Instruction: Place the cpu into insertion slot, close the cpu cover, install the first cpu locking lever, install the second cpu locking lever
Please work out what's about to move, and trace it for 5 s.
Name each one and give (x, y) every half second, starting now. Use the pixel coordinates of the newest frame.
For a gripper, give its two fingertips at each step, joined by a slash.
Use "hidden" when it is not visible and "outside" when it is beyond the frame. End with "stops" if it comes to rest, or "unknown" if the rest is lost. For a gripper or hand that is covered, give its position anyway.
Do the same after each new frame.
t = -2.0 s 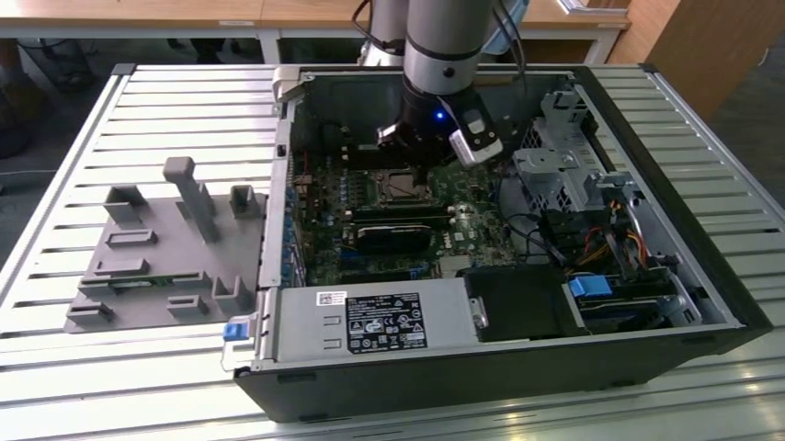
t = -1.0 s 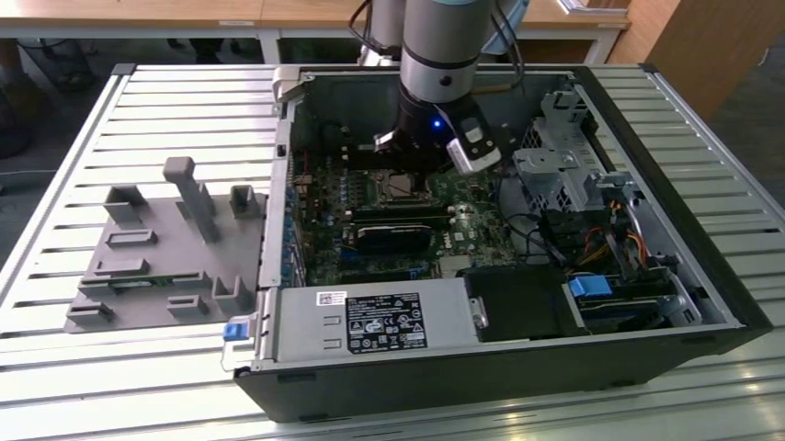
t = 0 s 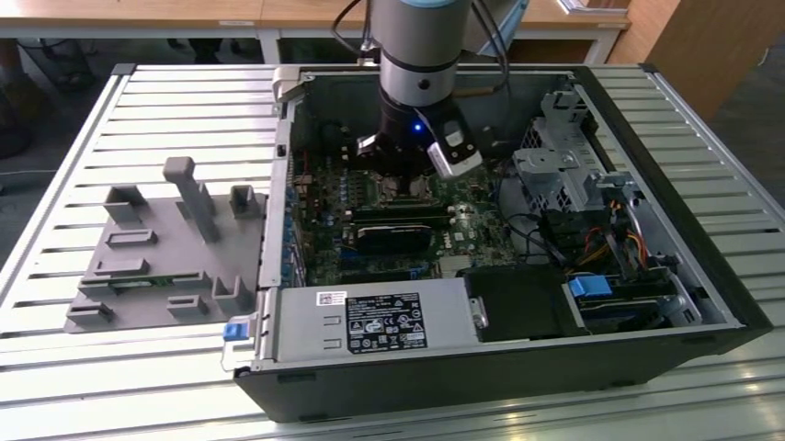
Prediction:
gripper: (408, 211)/(408, 211) (406, 214)/(406, 214) (402, 216)/(401, 216) (400, 218)/(400, 218) (399, 217)/(399, 217) (397, 219)/(396, 219) (395, 221)/(394, 221) (394, 222)/(394, 222) (393, 225)/(392, 225) (390, 228)/(390, 228) (387, 228)/(386, 228)

